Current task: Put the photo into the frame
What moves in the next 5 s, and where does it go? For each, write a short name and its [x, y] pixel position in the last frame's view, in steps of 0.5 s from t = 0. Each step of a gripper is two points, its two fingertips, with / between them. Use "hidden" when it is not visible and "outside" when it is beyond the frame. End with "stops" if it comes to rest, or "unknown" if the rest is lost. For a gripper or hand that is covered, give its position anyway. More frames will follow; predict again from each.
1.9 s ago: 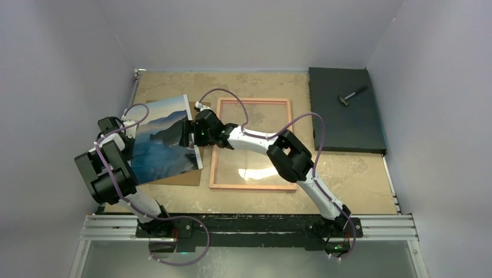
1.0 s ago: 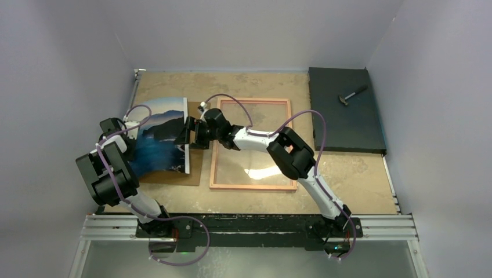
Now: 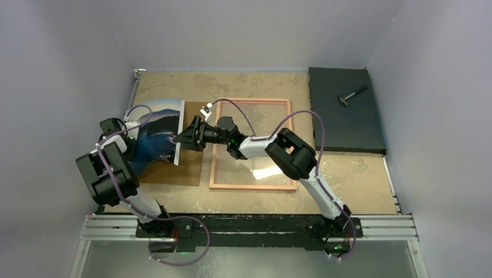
blue landscape photo with white back: [156, 132] [156, 132] [156, 132] [155, 130] [154, 129] [154, 129] [157, 131] [159, 132] [164, 132] [173, 121] [237, 86]
robot's left gripper: [127, 159]/[129, 159] [127, 159]/[129, 159] [128, 158]/[129, 159] [128, 158]/[130, 159] [129, 158]/[130, 158] [130, 158]/[132, 158] [133, 158]/[134, 158] [133, 158]/[134, 159] [133, 159]/[135, 159] [125, 143]/[134, 145] [128, 139]/[137, 140]
robot's right gripper: [173, 141]/[180, 147] [176, 139]/[180, 146] [178, 133]/[180, 141] [175, 134]/[178, 143] [164, 129]/[169, 139] [155, 136]/[161, 145] [154, 138]/[161, 146] [176, 124]/[181, 131] [181, 140]/[183, 141] [188, 121]/[188, 121] [224, 103]/[224, 103]

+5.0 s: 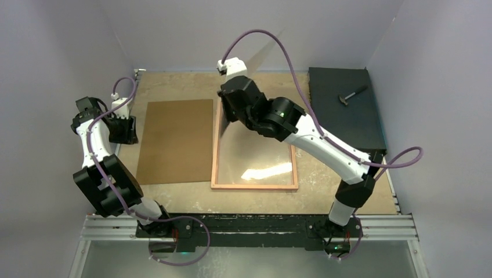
blue landscape photo with white back: [242, 83] [232, 131] [225, 143] [227, 150] [230, 150] [231, 149] [232, 148] [240, 147] [247, 147] stops
robot's left gripper: [128, 139]/[138, 141] [131, 141]/[141, 142] [146, 148]/[155, 149] [166, 143]/[179, 144] [183, 148]/[193, 147] [197, 149]/[200, 149] [199, 147]/[200, 147] [209, 147]/[210, 147] [215, 141]/[216, 141] [221, 138]/[221, 138] [218, 135]/[218, 135]
robot's right gripper: [226, 105]/[226, 105] [231, 160]/[231, 160] [224, 173]/[224, 173] [216, 185]/[217, 184] [210, 182]/[213, 180] [203, 180]/[210, 176] [204, 176]/[224, 166] [251, 140]/[271, 142] [262, 138]/[281, 143] [267, 138]/[286, 145] [269, 138]/[288, 145]

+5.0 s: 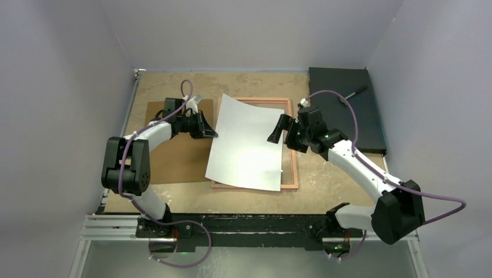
robot's left gripper: [217, 135]/[217, 134] [214, 136]/[215, 135] [213, 136]/[214, 136] [213, 138]/[213, 138] [212, 140]/[213, 140] [211, 143]/[212, 143] [211, 143]/[211, 143] [214, 142]/[214, 142] [220, 139]/[220, 139] stops
robot's right gripper: [269, 139]/[288, 146] [253, 184]/[271, 184] [260, 196]/[276, 198] [262, 194]/[277, 197] [268, 189]/[279, 192] [272, 190]/[282, 194] [275, 188]/[281, 191] [279, 185]/[280, 186] [284, 179]/[285, 179] [288, 179]/[289, 179] [289, 176]/[290, 177]

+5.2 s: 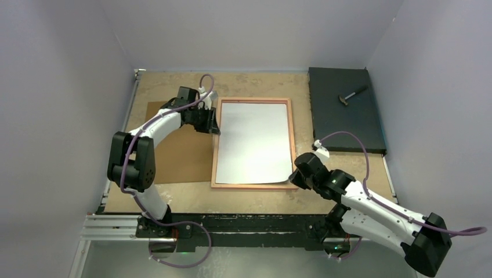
brown backing board: [177, 141] [177, 141] [177, 141] [177, 141] [177, 141] [177, 141] [177, 141] [177, 140] [177, 139] [181, 138] [195, 138]
robot's left gripper: [217, 132]/[220, 133] [203, 129]/[208, 130] [186, 130]/[193, 132] [154, 122]/[171, 125] [123, 145]/[137, 144] [121, 146]/[132, 146] [123, 148]/[133, 148] [129, 145]/[138, 145] [138, 140]/[142, 140] [143, 139]/[144, 139] [159, 136]/[160, 136]
robot's right gripper: [290, 177]/[291, 177] [291, 174]/[292, 175] [283, 172]/[297, 178] [270, 163]/[289, 168] [191, 137]/[213, 136] [192, 146]/[213, 143] [193, 145]/[213, 143] [193, 143]/[214, 142] [191, 139]/[211, 142] [190, 137]/[209, 143] [204, 131]/[221, 139]

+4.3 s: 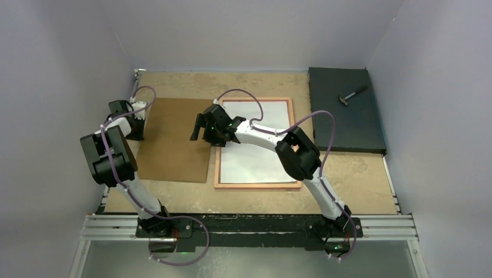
brown backing board: [176, 138] [190, 138] [204, 137] [204, 137] [204, 137] [205, 136] [205, 132] [205, 129] [203, 110] [196, 105] [198, 108]
robot's left gripper: [142, 139]/[144, 139] [152, 138]/[153, 138] [169, 136]/[170, 136] [170, 136]/[170, 137] [170, 136]/[170, 137] [170, 136]/[171, 137] [174, 137]/[175, 137] [167, 116]/[177, 123] [164, 132]/[170, 152] [170, 136]/[173, 148] [171, 132]/[172, 133]
robot's right gripper: [191, 139]/[210, 144] [196, 132]/[214, 139] [220, 136]/[236, 146] [224, 136]/[240, 145] [225, 141]/[239, 147] [224, 139]/[234, 144] [211, 134]/[218, 138] [218, 136]/[218, 136] [213, 113]/[213, 113] [209, 111]/[209, 111] [212, 115]/[213, 117]

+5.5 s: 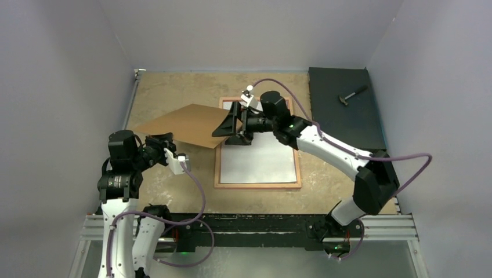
brown backing board: [190, 124] [193, 114] [196, 117] [196, 118] [203, 117] [237, 110] [255, 112] [263, 130] [260, 132] [261, 137] [261, 136]
robot's left gripper: [173, 133]/[173, 134] [171, 125]/[171, 127] [172, 128]/[172, 129] [172, 128]/[172, 130] [157, 95]/[165, 106] [100, 40]/[132, 52] [134, 70]/[157, 78] [166, 114]/[181, 120] [191, 124]/[200, 128] [206, 128]/[214, 131] [211, 135]/[216, 137]
robot's right gripper: [214, 133]/[226, 141] [250, 147]/[262, 129] [239, 146]/[245, 122] [230, 129]/[234, 116] [230, 125]/[230, 125] [233, 96]/[234, 96] [264, 84]/[264, 84] [282, 107]/[282, 107] [284, 110]/[284, 110] [285, 116]/[285, 116] [286, 115]/[286, 115]

